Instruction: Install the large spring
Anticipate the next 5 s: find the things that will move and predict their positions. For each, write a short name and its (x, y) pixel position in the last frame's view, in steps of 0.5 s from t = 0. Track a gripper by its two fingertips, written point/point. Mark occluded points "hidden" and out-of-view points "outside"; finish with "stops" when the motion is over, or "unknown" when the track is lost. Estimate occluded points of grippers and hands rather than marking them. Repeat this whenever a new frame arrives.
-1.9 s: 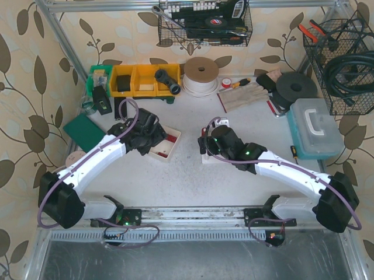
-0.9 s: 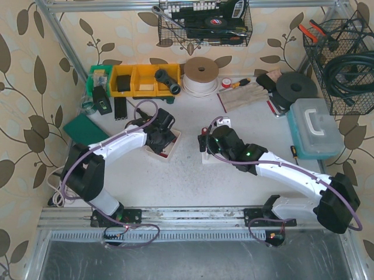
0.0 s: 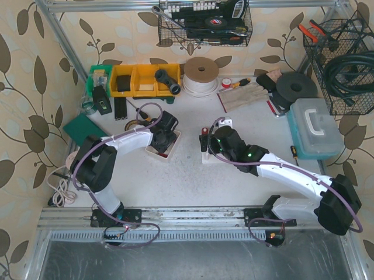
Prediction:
robot's left gripper: (165, 146)/(171, 139) (166, 143)/(172, 136) (165, 143)/(170, 138) (165, 142)/(168, 139) (163, 142)/(168, 135) (163, 147)/(171, 136) (165, 145)/(171, 136) (166, 143)/(170, 138) (165, 142)/(169, 138) (161, 133)/(166, 129) (156, 132)/(160, 128)
robot's right gripper: (200, 137)/(222, 135) (201, 136)/(222, 135) (201, 135)/(223, 134) (201, 135)/(223, 134) (201, 135)/(222, 134) (202, 135)/(223, 134) (203, 135)/(223, 134) (203, 135)/(223, 134) (203, 135)/(223, 134) (199, 136)/(220, 134) (193, 137)/(210, 135)

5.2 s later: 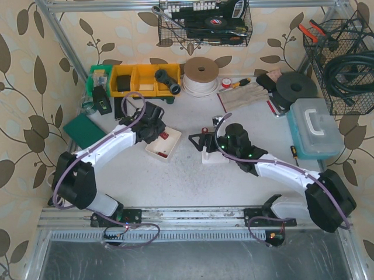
large red spring: (163, 134) (169, 140) (179, 137) (187, 135) (190, 135) (193, 137) (194, 137) (195, 138) stops
robot's left gripper: (156, 132)/(160, 128) (164, 139)/(166, 134) (174, 136)/(175, 130) (182, 134)/(184, 128) (185, 135)/(187, 129) (186, 136)/(188, 131) (188, 135)/(190, 130) (189, 136)/(191, 131) stops
robot's right gripper: (190, 137)/(204, 135) (186, 137)/(195, 139) (188, 141)/(199, 141) (187, 139)/(198, 139) stops

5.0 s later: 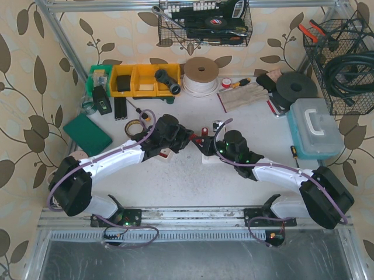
large red spring: (196, 139) (200, 142) (209, 133) hidden hidden hidden hidden (226, 152) (226, 152) (225, 154) (224, 155)
robot's left gripper: (190, 138)/(192, 132) (182, 144)/(191, 129) (166, 137)/(180, 130) (161, 148)/(176, 148) (161, 147)/(175, 147) (158, 144)/(173, 144) (154, 143)/(171, 142) stops
robot's right gripper: (193, 139)/(197, 139) (198, 143)/(202, 143) (214, 137)/(220, 136) (225, 144)/(231, 143) (225, 147)/(231, 145) (225, 148)/(231, 146) (224, 149)/(229, 147) (225, 152)/(231, 150) (224, 152)/(230, 150) (223, 154)/(228, 152) (221, 156)/(227, 154)

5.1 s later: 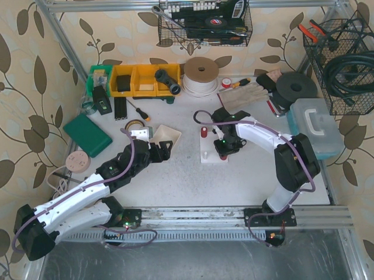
robot's left gripper: (155, 144)/(171, 143) (155, 146)/(172, 144) (151, 141)/(170, 139) (153, 141)/(168, 136) (158, 153)/(171, 149) (161, 155)/(170, 152) (165, 151)/(172, 149) (163, 141)/(171, 140) (123, 145)/(131, 140) (125, 152)/(133, 147) (131, 149)/(138, 144)
robot's right gripper: (220, 156)/(228, 153) (217, 143)/(231, 140) (203, 151)/(216, 147) (211, 143)/(224, 141) (209, 142)/(222, 140) (208, 142)/(221, 140) (207, 143)/(221, 140) (201, 140)/(214, 136) (184, 135)/(194, 131) (173, 139)/(180, 132) (173, 134)/(178, 130)

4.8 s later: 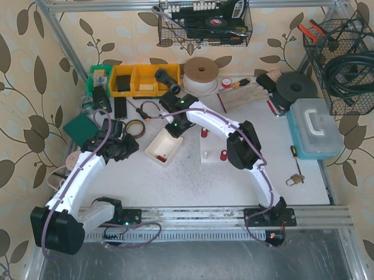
large red spring: (161, 159) (161, 159) (151, 150) (157, 144) (158, 141) (158, 141) (158, 141) (158, 141) (159, 141) (162, 138) (166, 140)
cream plastic tray: (164, 148) (164, 148) (161, 145) (167, 142) (169, 141) stops
robot's left gripper: (130, 150)/(138, 145) (131, 149)/(138, 144) (130, 150)/(137, 145) (131, 146)/(139, 141) (135, 143)/(142, 138) (144, 131)/(153, 127) (157, 135)/(167, 134) (158, 141)/(167, 140) (158, 141)/(168, 141) (162, 139)/(171, 139) (167, 140)/(174, 140)
robot's right gripper: (173, 136)/(179, 131) (171, 136)/(176, 132) (174, 136)/(175, 136) (183, 140)/(184, 140) (182, 140)/(191, 140) (185, 125)/(195, 125) (200, 140)/(213, 139) (194, 144)/(205, 142) stops

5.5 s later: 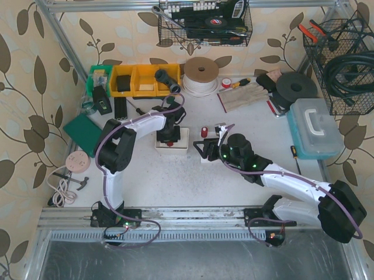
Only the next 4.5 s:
large red spring: (169, 141) (170, 143) (171, 143) (172, 142) (171, 142) (170, 143) (169, 143) (169, 141) (169, 136) (174, 131)
robot's left gripper: (168, 142)/(174, 141) (168, 144)/(175, 143) (169, 145)/(176, 144) (170, 143)/(176, 142) (169, 143)/(175, 142) (167, 144)/(174, 143) (167, 143)/(174, 142) (168, 141)/(174, 140) (168, 136)/(174, 133) (173, 131)/(178, 127)

